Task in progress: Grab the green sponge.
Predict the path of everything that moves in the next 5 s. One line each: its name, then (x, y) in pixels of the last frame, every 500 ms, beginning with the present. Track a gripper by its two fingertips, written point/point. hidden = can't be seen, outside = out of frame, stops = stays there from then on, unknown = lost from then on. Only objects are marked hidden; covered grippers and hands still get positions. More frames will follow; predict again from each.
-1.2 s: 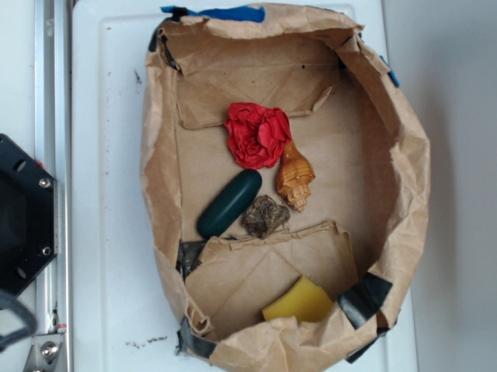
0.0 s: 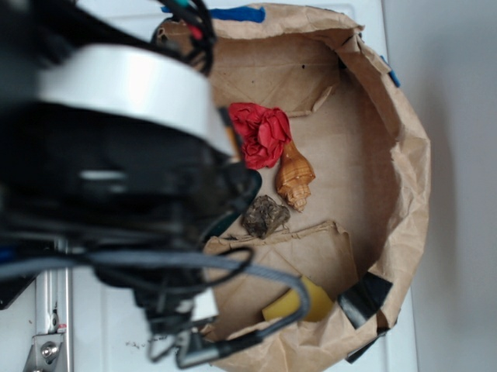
black robot gripper: (148, 232)/(190, 291) (175, 232)/(217, 287) (203, 232)/(244, 284) (235, 227)/(272, 274) (255, 221)/(289, 265) (255, 226)/(291, 271) (255, 233)/(292, 281) (255, 239)/(294, 288) (243, 246)/(281, 292) (236, 257)/(273, 300) (250, 269)/(287, 309)

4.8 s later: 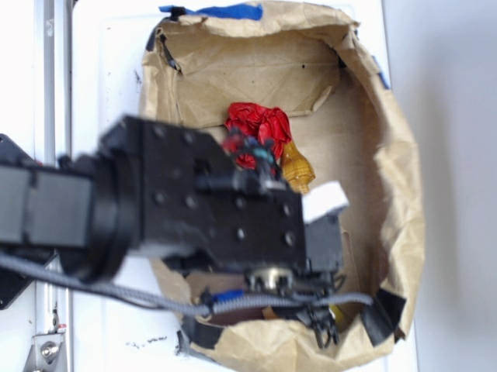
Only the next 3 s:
yellow-green sponge: (300, 306) hidden hidden hidden hidden hidden (295, 248)
black robot gripper: (241, 261)/(278, 304) (263, 279)/(297, 316) (275, 288)/(306, 322) (287, 297)/(315, 324) (284, 274)/(313, 301) (277, 244)/(308, 271) (273, 226)/(304, 253)

